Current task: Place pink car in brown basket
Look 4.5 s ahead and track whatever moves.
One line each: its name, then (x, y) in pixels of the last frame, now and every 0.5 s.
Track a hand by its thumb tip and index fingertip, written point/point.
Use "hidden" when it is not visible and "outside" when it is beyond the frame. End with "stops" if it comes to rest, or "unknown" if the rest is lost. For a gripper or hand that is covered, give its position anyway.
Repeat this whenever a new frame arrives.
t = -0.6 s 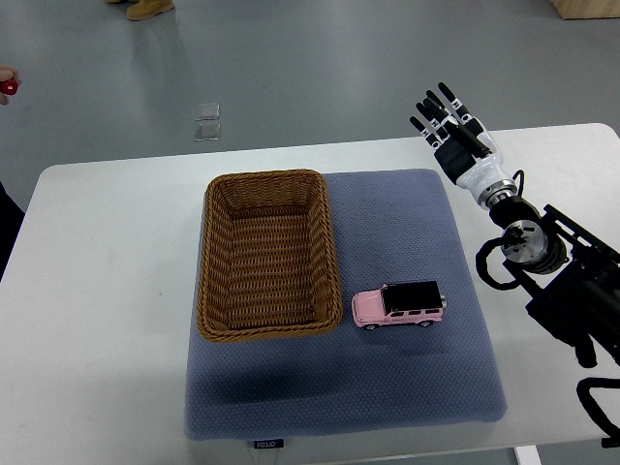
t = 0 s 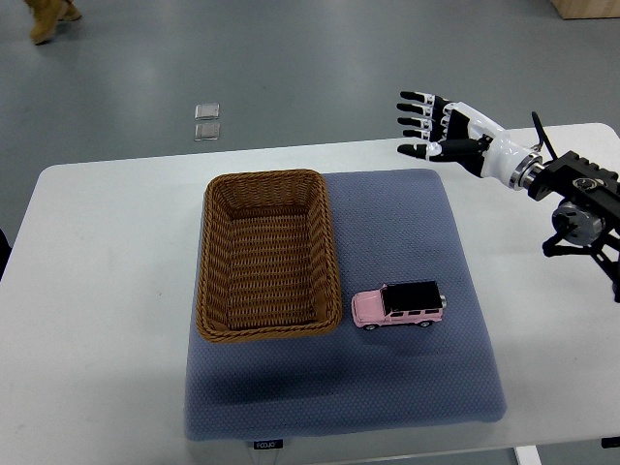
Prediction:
pink toy car: (398, 305) (398, 305) (398, 305) (398, 305) (402, 293) (397, 242) (335, 222) (281, 243) (276, 248) (271, 254)
black and white robot hand: (399, 149)/(402, 94) (421, 245)/(398, 190) (436, 323)/(394, 267) (425, 326)/(390, 272) (423, 312)/(399, 270) (419, 258)/(397, 218) (358, 232)/(336, 194) (325, 232)/(306, 191) (373, 186)/(365, 142) (422, 140)/(423, 92)

